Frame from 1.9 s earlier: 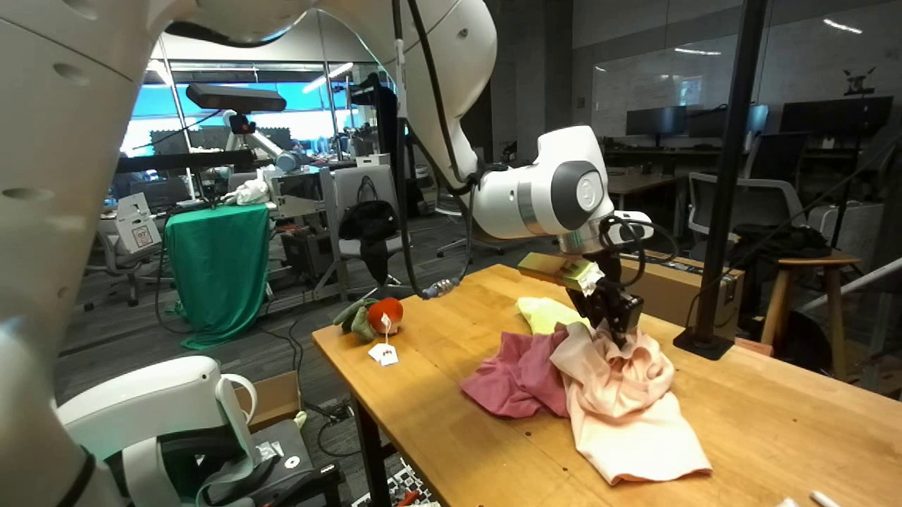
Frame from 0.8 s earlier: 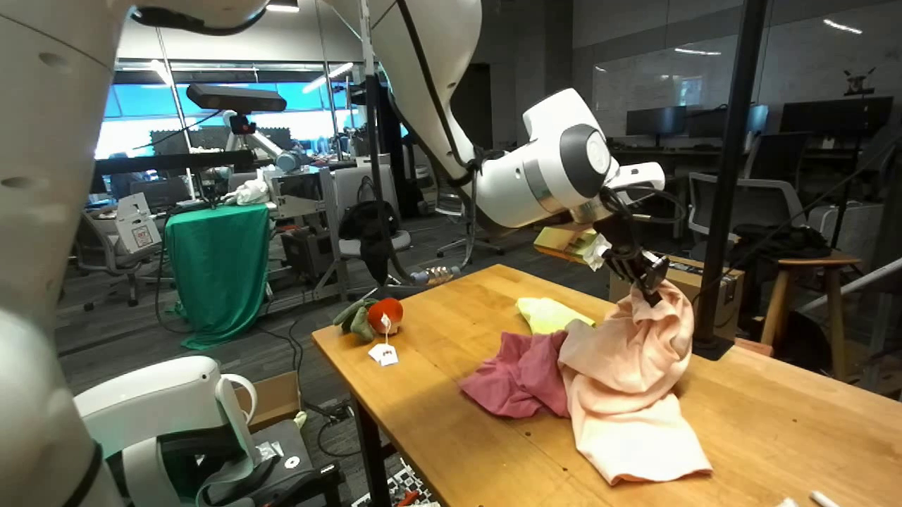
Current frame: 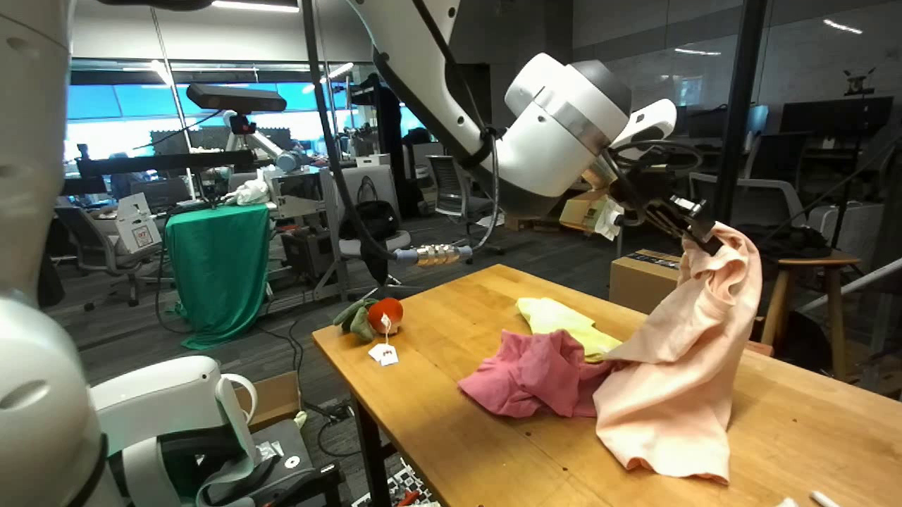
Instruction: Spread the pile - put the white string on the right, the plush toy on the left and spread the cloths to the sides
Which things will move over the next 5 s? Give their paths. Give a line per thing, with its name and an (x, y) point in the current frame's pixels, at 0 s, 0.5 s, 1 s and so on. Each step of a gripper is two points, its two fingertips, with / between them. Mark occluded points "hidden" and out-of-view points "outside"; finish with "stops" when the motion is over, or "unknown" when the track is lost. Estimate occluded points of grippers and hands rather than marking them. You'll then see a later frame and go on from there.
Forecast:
peach cloth: (679, 365) (707, 357) (736, 351) (729, 365) (730, 377) (732, 388) stops
gripper: (716, 248)/(711, 247) (741, 231)/(737, 230) (761, 229)/(757, 228) (728, 268)/(724, 266) (724, 300)/(720, 298) (725, 327)/(716, 320) (698, 340)/(672, 319) (651, 326)/(621, 309) (577, 337)/(548, 321) (545, 350)/(510, 334) (549, 357)/(506, 343)

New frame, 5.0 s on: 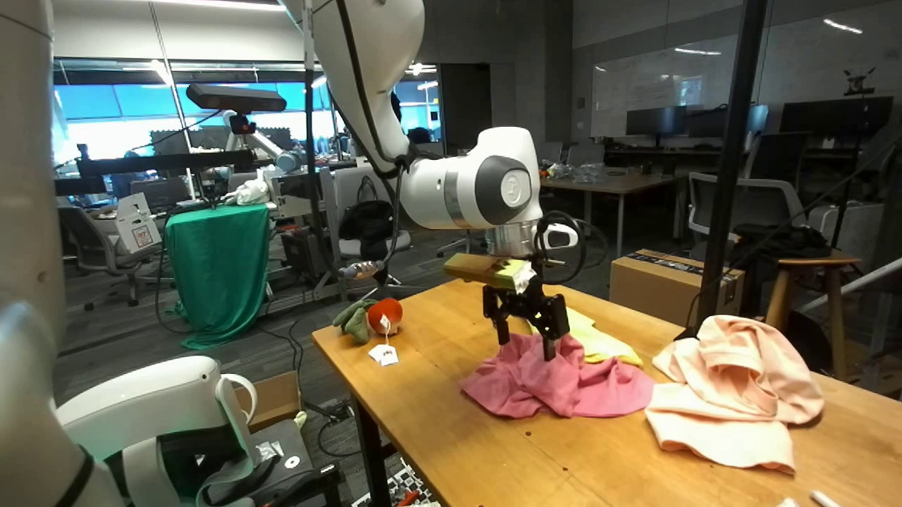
dark pink cloth: (551, 377) (551, 377) (551, 377) (551, 379) (551, 379) (551, 379) (551, 380) (549, 383) (526, 400) (503, 417) (492, 417)
gripper: (549, 357)/(506, 343) (542, 369)/(498, 353) (533, 376)/(489, 359) (537, 376)/(495, 359) (538, 381)/(496, 363) (531, 382)/(507, 371) (520, 376)/(516, 374) (518, 382)/(513, 379) (493, 396)/(489, 393) (461, 405)/(457, 402) (448, 403)/(444, 400)

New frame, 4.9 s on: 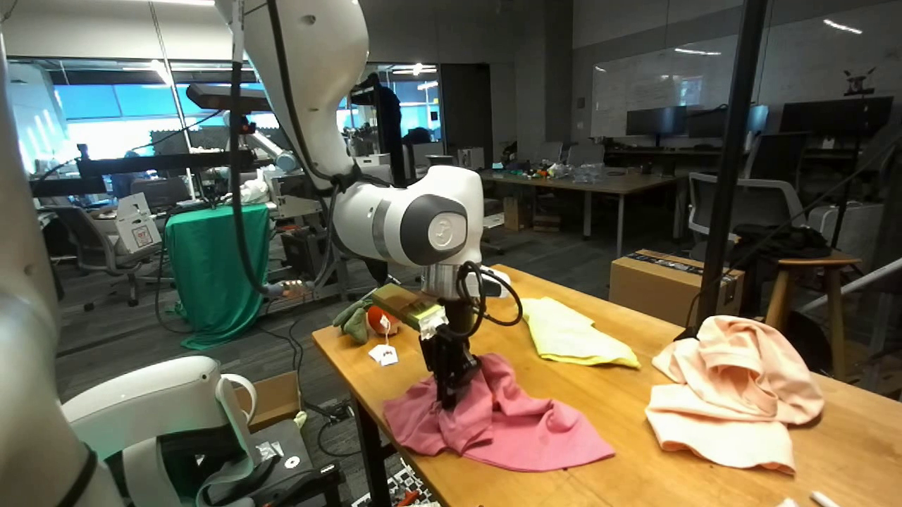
gripper: (448, 403)/(444, 400) (456, 403)/(444, 393) (468, 376)/(438, 355) (493, 325)/(456, 313) (515, 296)/(476, 287) (534, 303)/(492, 296) (556, 311)/(514, 305) (572, 323)/(530, 315) (575, 332)/(533, 323) (576, 337)/(534, 327) (564, 338)/(524, 328)

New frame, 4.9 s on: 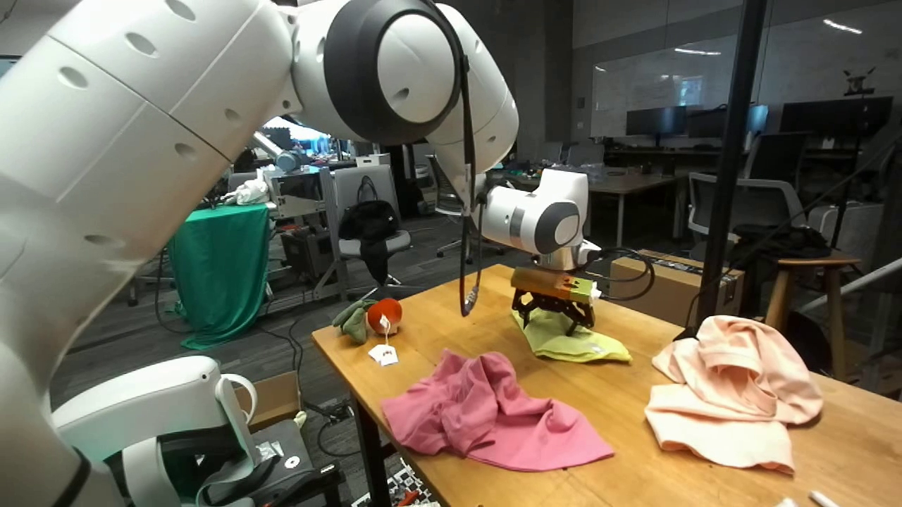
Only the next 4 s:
yellow cloth: (567, 334) (544, 325) (522, 315) stops
gripper: (570, 339)/(528, 329) (546, 331)/(508, 321) (525, 321)/(488, 313) (523, 317)/(486, 310) (506, 288)/(470, 281) (480, 237)/(444, 231) (448, 207)/(410, 201) (415, 212)/(381, 203) (388, 247)/(357, 233)

